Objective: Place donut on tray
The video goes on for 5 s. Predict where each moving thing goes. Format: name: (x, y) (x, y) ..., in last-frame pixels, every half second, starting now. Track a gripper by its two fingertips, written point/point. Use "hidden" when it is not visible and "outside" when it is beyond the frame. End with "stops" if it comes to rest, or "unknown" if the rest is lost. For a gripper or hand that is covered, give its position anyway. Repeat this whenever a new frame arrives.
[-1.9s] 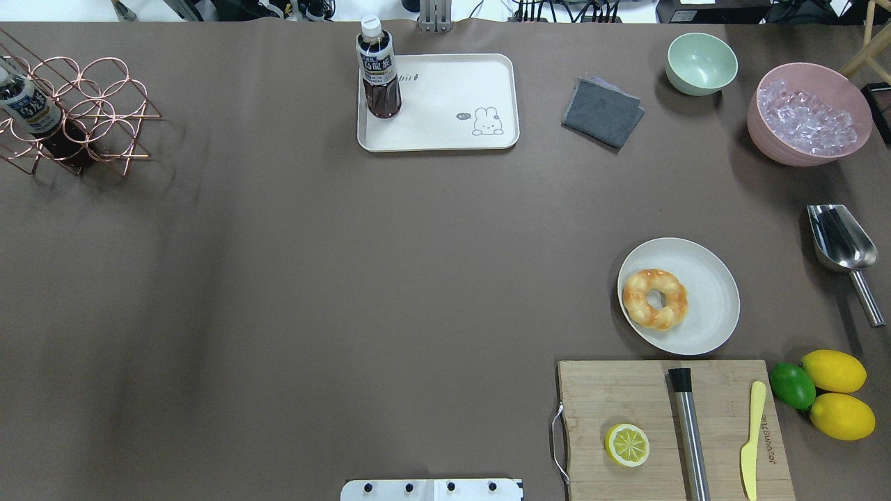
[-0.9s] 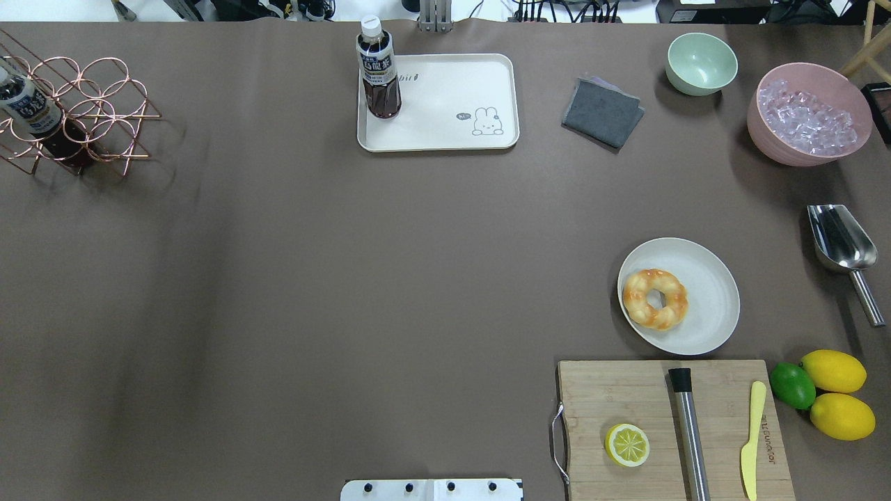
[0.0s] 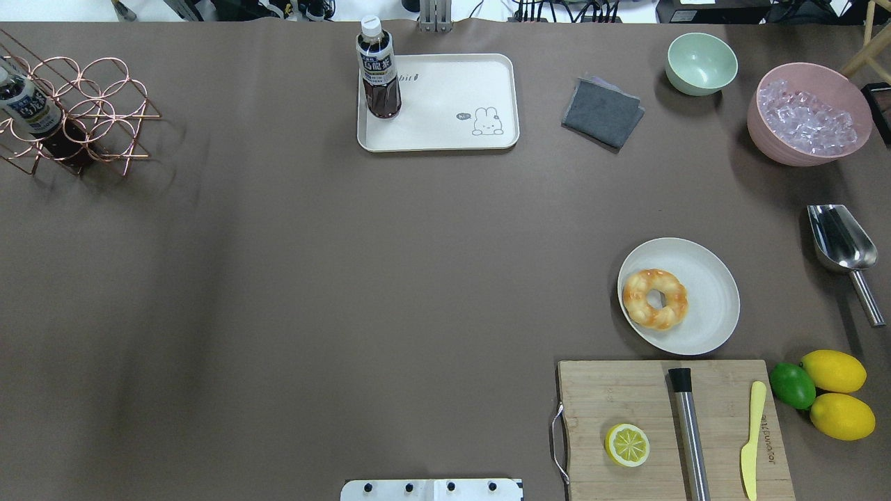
white round plate: (678, 295) (678, 295) (678, 295) (678, 295) (678, 295) (678, 295) (678, 295) (678, 295) (668, 288) (641, 267) (608, 240)
golden donut: (654, 298) (654, 298) (654, 298) (654, 298) (654, 298) (654, 298) (654, 298) (654, 298) (645, 286) (619, 263) (585, 236)
black robot gripper: outside outside outside outside (759, 217)/(764, 221) (720, 260)/(726, 264) (709, 278)/(715, 281) (712, 283)/(717, 285) (715, 283)/(719, 284) (694, 266)/(698, 268) (663, 242)/(667, 244)

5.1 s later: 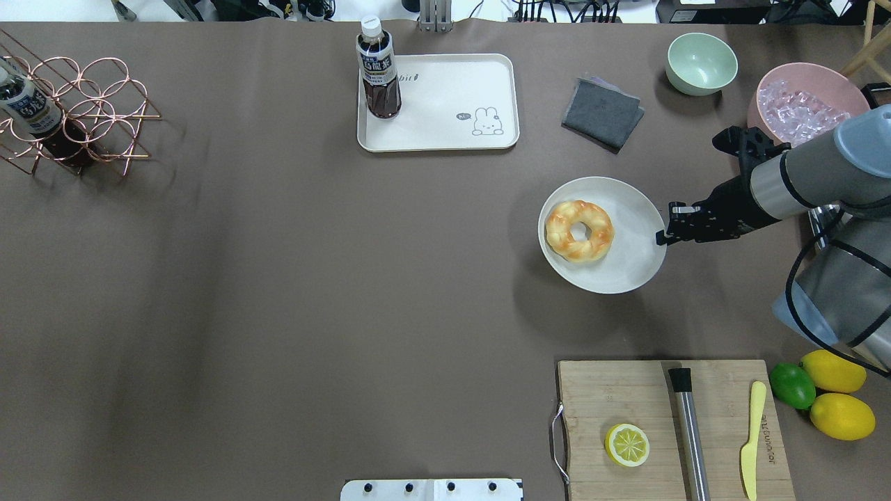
white round plate: (601, 235) (569, 183) (534, 139) (502, 104) (477, 84) (465, 89) (463, 90) (465, 97) stops
golden donut: (579, 231) (547, 180) (513, 135) (484, 102) (461, 82) (448, 86) (450, 86) (459, 90) stops
black robot gripper: (657, 238)/(661, 239) (623, 189)/(627, 191) (586, 147)/(590, 149) (553, 112)/(556, 115) (525, 94)/(528, 96) (511, 98)/(514, 101) (503, 93)/(506, 96) (491, 78)/(495, 82) (518, 65)/(522, 68) (562, 68)/(566, 70) (643, 94)/(648, 97)

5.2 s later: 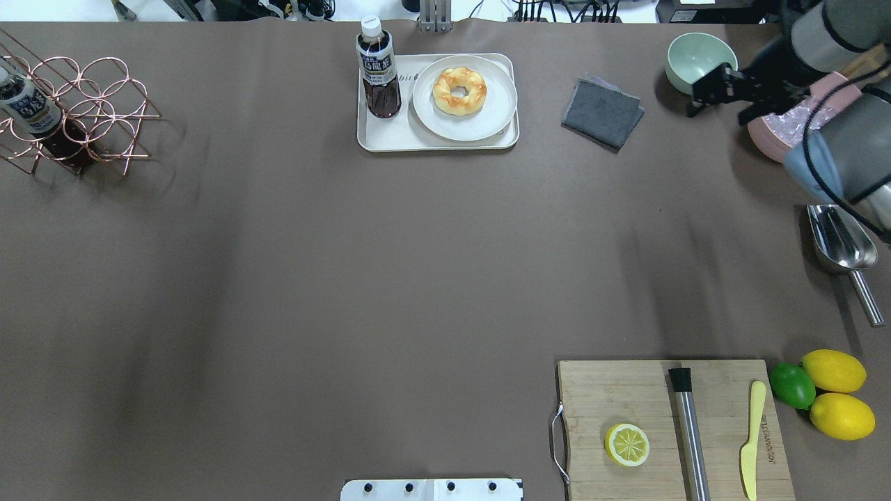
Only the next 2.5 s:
black robot gripper: (688, 111)/(693, 114) (803, 164)/(809, 168) outside outside outside outside

